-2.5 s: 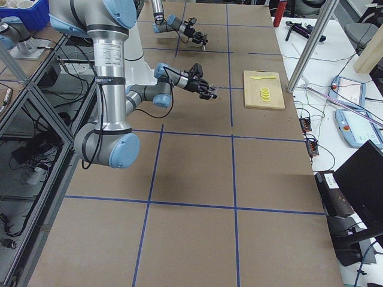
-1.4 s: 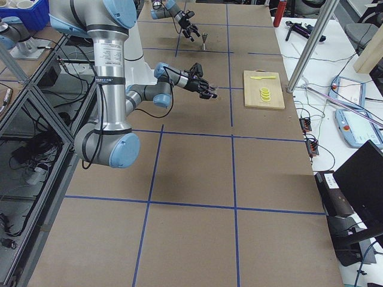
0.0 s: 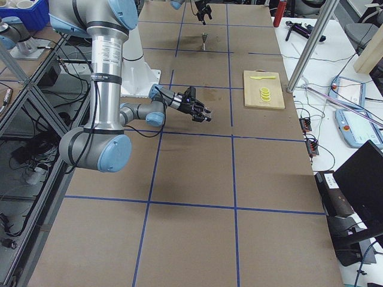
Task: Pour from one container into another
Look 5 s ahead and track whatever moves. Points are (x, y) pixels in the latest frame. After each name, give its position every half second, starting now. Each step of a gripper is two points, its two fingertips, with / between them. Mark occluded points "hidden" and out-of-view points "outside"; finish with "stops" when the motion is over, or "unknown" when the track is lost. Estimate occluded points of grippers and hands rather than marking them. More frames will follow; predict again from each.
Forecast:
small clear glass cup: (208, 114) (203, 123) (201, 130) (199, 131) (198, 133) (197, 134) stops
robot's right gripper: (210, 115)/(210, 121) (206, 124)/(206, 130) (205, 130)/(205, 137) (203, 131)/(203, 138) (201, 132)/(201, 138) (200, 134)/(200, 140) (200, 134)/(200, 140) (199, 135)/(200, 142) (198, 131)/(198, 143) (196, 128)/(197, 141) (190, 128)/(192, 141)

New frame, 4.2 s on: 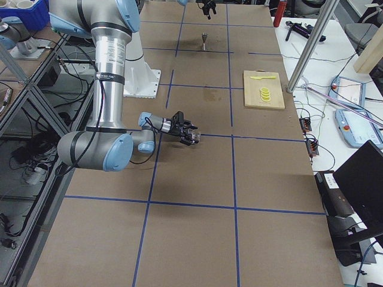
robot's left gripper: (212, 19)/(207, 23) (211, 19)/(206, 23) (211, 19)/(206, 23) (210, 18)/(205, 23) (209, 18)/(204, 23) (206, 19)/(202, 23) (208, 18)/(204, 22) (216, 2)/(212, 8) outside/(209, 1) stops
robot's right gripper: (197, 130)/(198, 142) (194, 128)/(195, 141) (188, 129)/(190, 143) (181, 132)/(184, 146) (187, 140)/(189, 154) (192, 150)/(194, 166) (205, 168)/(210, 185) (205, 184)/(212, 204) (200, 185)/(206, 206) (202, 183)/(207, 203) (201, 173)/(205, 193)

